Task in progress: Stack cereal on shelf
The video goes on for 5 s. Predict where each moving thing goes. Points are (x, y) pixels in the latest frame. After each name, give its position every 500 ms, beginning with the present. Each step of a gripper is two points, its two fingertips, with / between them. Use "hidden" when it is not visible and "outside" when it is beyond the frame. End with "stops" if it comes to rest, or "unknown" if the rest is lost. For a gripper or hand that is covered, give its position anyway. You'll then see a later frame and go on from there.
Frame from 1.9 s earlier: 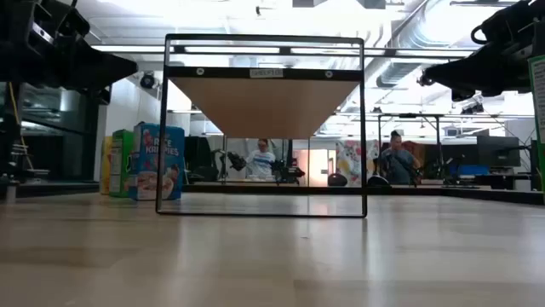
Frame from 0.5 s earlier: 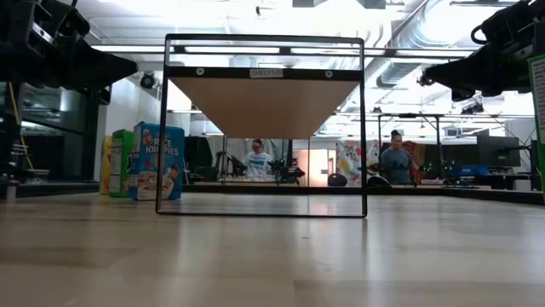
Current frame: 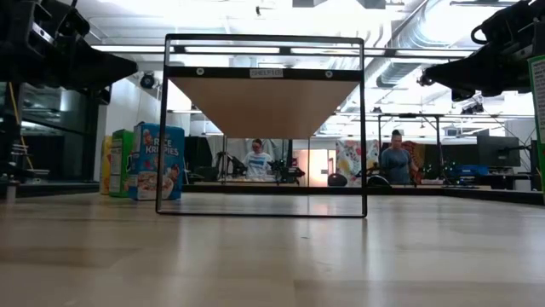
green cereal box: (127, 163) (127, 163) (127, 163) (127, 163) (127, 163) (127, 163) (127, 163) (127, 163) (127, 163) (160, 96) (218, 33)
robot's left gripper: (139, 69)/(138, 69) (139, 66)/(139, 66) outside (168, 42)/(172, 39) (138, 97)/(157, 92) (137, 120)/(155, 118) (133, 127)/(151, 128) (123, 150)/(142, 152) (130, 152)/(143, 153) (157, 91)/(165, 91) (212, 36)/(216, 32)

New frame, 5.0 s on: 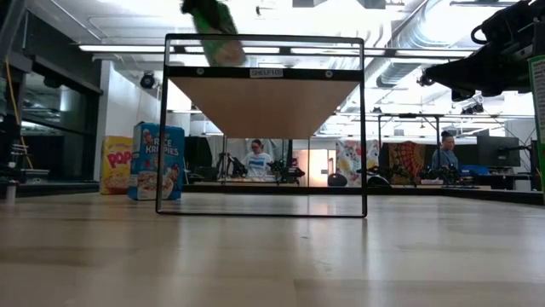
green cereal box: (218, 33) (231, 72) hidden hidden hidden hidden hidden hidden (245, 84) stops
robot's left gripper: (212, 36)/(216, 32) (226, 79)/(232, 77) (233, 84)/(242, 80) (234, 78)/(244, 72) (221, 47)/(230, 42) (216, 36)/(217, 36) (205, 82)/(205, 82) (226, 102)/(226, 102) (230, 105)/(230, 105) (201, 88)/(201, 88) (201, 24)/(201, 24)

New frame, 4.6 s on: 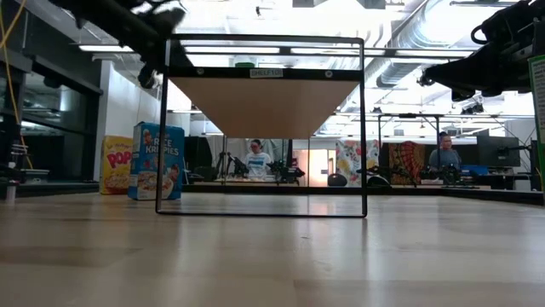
robot's left gripper: (199, 75)/(199, 75) (201, 18)/(201, 18) (200, 14)/(200, 14) (199, 18)/(199, 18) (200, 14)/(200, 14) stops
robot's right gripper: (424, 75)/(424, 75) (424, 75)/(424, 75) outside outside outside (532, 17)/outside (519, 58)/outside (491, 49)/outside (487, 9)/outside outside (532, 58)/outside

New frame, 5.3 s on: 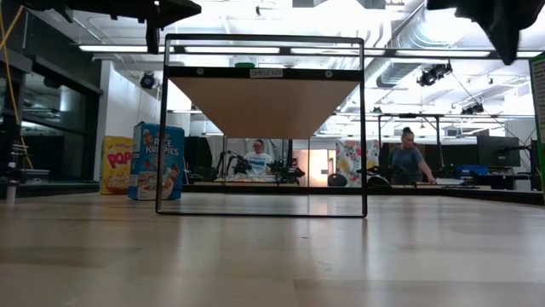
green cereal box: (542, 136) (542, 136) (542, 136) (540, 141) hidden hidden (315, 61) (313, 69) (310, 77) (308, 79) (306, 80)
robot's left gripper: (201, 10)/(201, 10) (201, 10)/(201, 10) (201, 10)/(201, 10) (201, 10)/(201, 10) (201, 10)/(201, 10) outside outside stops
robot's right gripper: (514, 68)/outside (523, 90)/outside (520, 106)/outside (525, 90)/outside outside outside (308, 50)/(319, 61) (300, 64)/(311, 74) (302, 68)/(314, 76) (299, 68)/(311, 76) (295, 72)/(308, 80)

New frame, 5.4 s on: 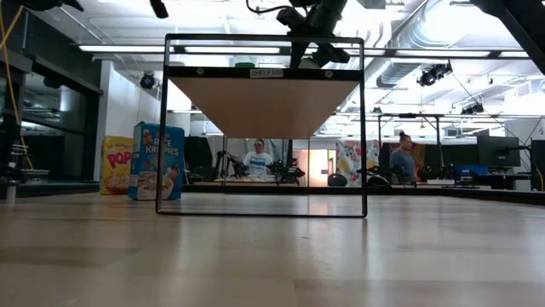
green cereal box: (305, 81) (305, 81) (304, 81) (303, 81) (299, 82) (299, 82) (299, 82) (299, 82) (296, 82) (290, 81) (284, 81)
robot's right gripper: (292, 71)/(304, 79) (288, 69)/(300, 78) (290, 70)/(304, 79) (286, 69)/(299, 78) (283, 65)/(302, 77) (308, 42)/(321, 54) (352, 65)/(353, 66) (328, 106)/(328, 106) (310, 107)/(310, 107) (303, 96)/(303, 96) (301, 91)/(301, 91)

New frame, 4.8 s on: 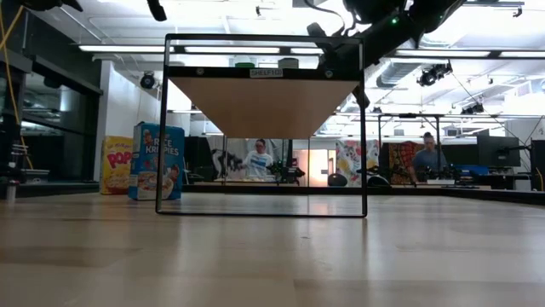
green cereal box: (288, 81) (279, 82) (274, 82) stops
robot's left gripper: outside outside outside outside outside outside outside outside (181, 29)/(184, 8) (153, 104)/(170, 90) (154, 131)/(171, 125)
robot's right gripper: (301, 93)/(301, 93) (297, 90)/(297, 90) (295, 95)/(295, 95) (287, 99)/(287, 99) (292, 95)/(292, 95) (285, 80)/(285, 80) (281, 85)/(281, 85) (306, 62)/(306, 62) (354, 36)/(354, 36) (351, 44)/(351, 44) (352, 45)/(352, 45)

